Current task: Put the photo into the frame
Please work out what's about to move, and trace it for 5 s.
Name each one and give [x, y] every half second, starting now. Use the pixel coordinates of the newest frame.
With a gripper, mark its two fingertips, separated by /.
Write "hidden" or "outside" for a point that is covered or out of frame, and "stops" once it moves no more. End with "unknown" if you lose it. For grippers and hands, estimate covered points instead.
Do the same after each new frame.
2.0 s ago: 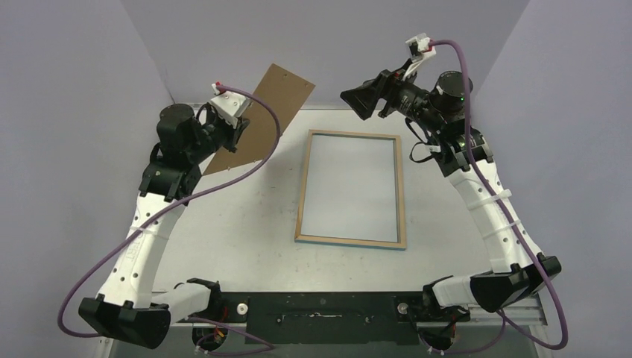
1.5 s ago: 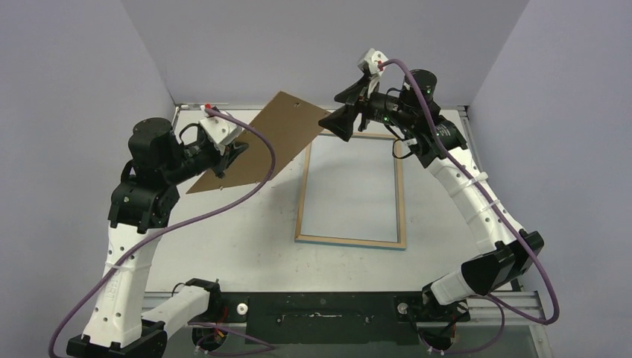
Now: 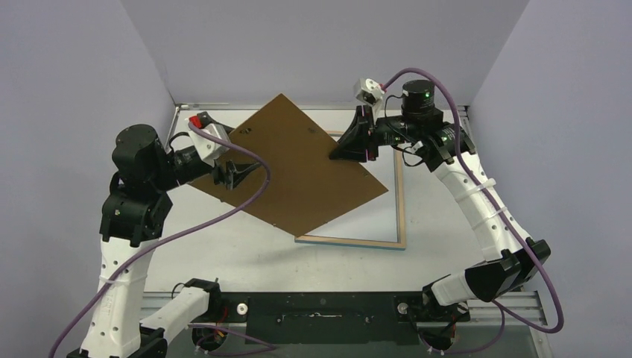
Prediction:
brown backing board: [287, 171] [300, 171] [314, 180] [313, 184] [309, 167] [344, 164] [356, 162] [346, 154] [338, 148] [332, 145] [326, 141]
robot's left gripper: [248, 133]/[262, 160] [226, 110]/[257, 141] [224, 105]/[257, 131] [237, 126]/[267, 138] [238, 143]/[267, 149] [251, 167]/[276, 166] [267, 176]/[286, 172] [278, 173]/[294, 166] [280, 165]/[288, 153] [286, 142]/[287, 136] [282, 131]/[282, 130]
robot's right gripper: [330, 153]/[330, 150] [325, 137]/[326, 135] [329, 138]/[330, 137] [325, 138]/[327, 138] [332, 125]/[333, 126] [375, 131]/[376, 133] [391, 132]/[393, 134] [383, 128]/[384, 130] [378, 116]/[379, 118] [376, 112]/[376, 114] [374, 124]/[375, 127]

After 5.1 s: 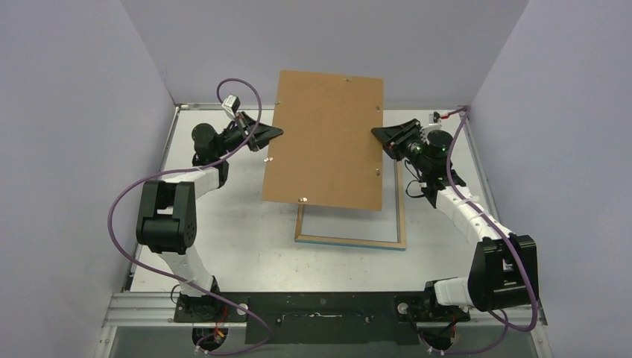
brown backing board: [325, 140] [326, 147] [331, 152] [331, 154] [330, 154] [330, 154] [331, 154] [333, 156] [340, 166] [347, 175] [350, 178]
robot's left gripper: [282, 131]/[282, 130] [285, 136]/[285, 135] [290, 139]/[289, 138] [291, 142]/[291, 141] [290, 142]/[290, 141] [291, 143]/[291, 142] [291, 143]/[291, 142] [293, 144]/[293, 143] [301, 148]/[301, 147] [311, 161]/[312, 160] [316, 165]/[316, 164]
robot's right gripper: [373, 129]/[375, 134] [379, 143]/[392, 158] [344, 132]/[372, 136] [287, 152]/[316, 143] [274, 165]/[303, 153] [275, 173]/[303, 160] [290, 142]/[321, 139] [284, 125]/[312, 125] [317, 125]/[344, 129] [390, 142]/[412, 157] [406, 175]/[420, 190]

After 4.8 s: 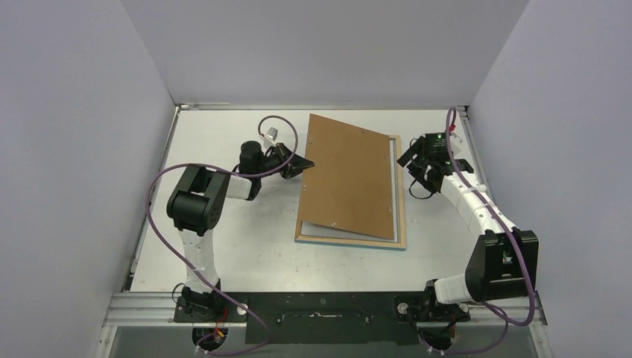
robot's left gripper: [314, 164]/[314, 163] [317, 165]/[318, 164] [318, 171]/[318, 170] [318, 168]/[319, 167] [320, 169]/[321, 168] [320, 177]/[321, 174] [319, 179]/[326, 170] [311, 182]/[325, 174] [298, 185]/[318, 178] [294, 184]/[314, 178] [293, 194]/[310, 189]
robot's right gripper: [401, 163]/[419, 179] [406, 186]/[418, 198] [409, 200]/[416, 208] [408, 198]/[415, 206] [406, 196]/[413, 204] [406, 195]/[413, 204] [405, 194]/[413, 203] [403, 190]/[412, 201] [401, 188]/[411, 200] [394, 187]/[408, 201] [377, 192]/[394, 203]

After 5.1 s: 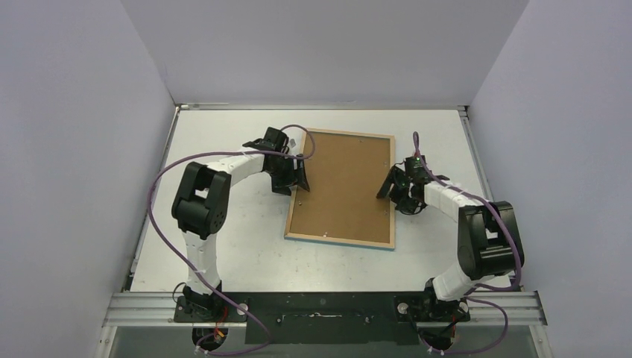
robot's left gripper: [292, 194]/[309, 190] [285, 200]/[301, 194] [283, 212]/[298, 207] [286, 212]/[296, 208] [287, 212]/[296, 209] [286, 212]/[294, 210] [287, 213]/[293, 211] [288, 213]/[293, 211] [289, 214]/[294, 211] [282, 194]/[298, 188] [284, 185]/[298, 180]
robot's right gripper: [378, 196]/[396, 207] [364, 199]/[384, 206] [323, 229]/[338, 234] [318, 227]/[332, 232] [310, 227]/[324, 232] [309, 227]/[324, 232] [311, 229]/[325, 234] [310, 231]/[322, 235] [307, 228]/[319, 231] [349, 179]/[368, 187] [376, 182]/[401, 191]

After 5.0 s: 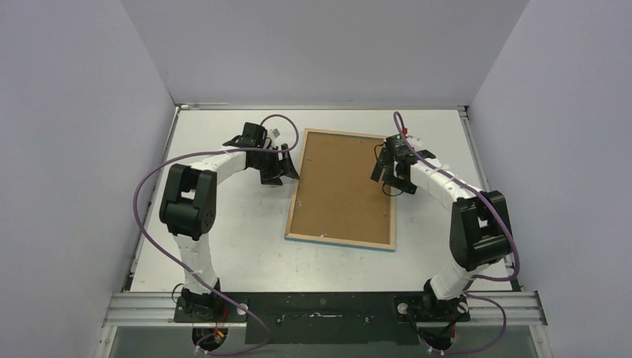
robot's left gripper: [283, 183]/[298, 177] [289, 190]/[299, 185] [281, 196]/[289, 192] [279, 202]/[286, 198] [279, 214]/[282, 212] stops
robot's right gripper: [378, 180]/[403, 189] [372, 189]/[393, 195] [361, 191]/[382, 196] [339, 180]/[354, 186] [296, 203]/[303, 206] [290, 202]/[295, 205] [282, 201]/[288, 204] [286, 202]/[294, 205] [283, 205]/[291, 208] stops

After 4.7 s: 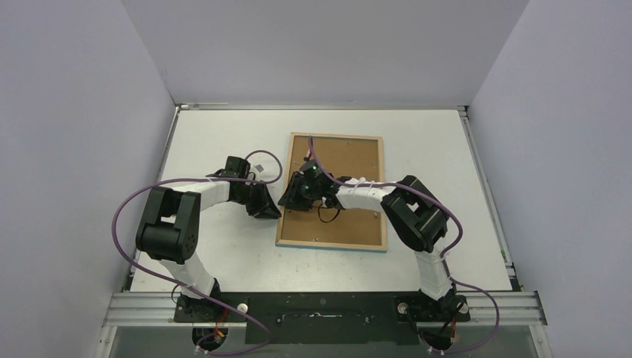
robot's left gripper: [278, 216]/[281, 215] [278, 216]/[281, 215] [278, 216]/[281, 215] [278, 216]/[281, 215] [278, 216]/[281, 215] [275, 209]/[281, 205] [275, 188]/[285, 181] [280, 178]/[288, 173] [285, 176]/[287, 174] stops
robot's right gripper: [279, 203]/[286, 206] [285, 203]/[294, 206] [282, 206]/[291, 209] [279, 205]/[289, 209] [278, 204]/[287, 208] [290, 197]/[300, 202] [306, 164]/[317, 168] [299, 158]/[306, 161] [294, 156]/[301, 159] [292, 158]/[299, 161] [289, 159]/[296, 162]

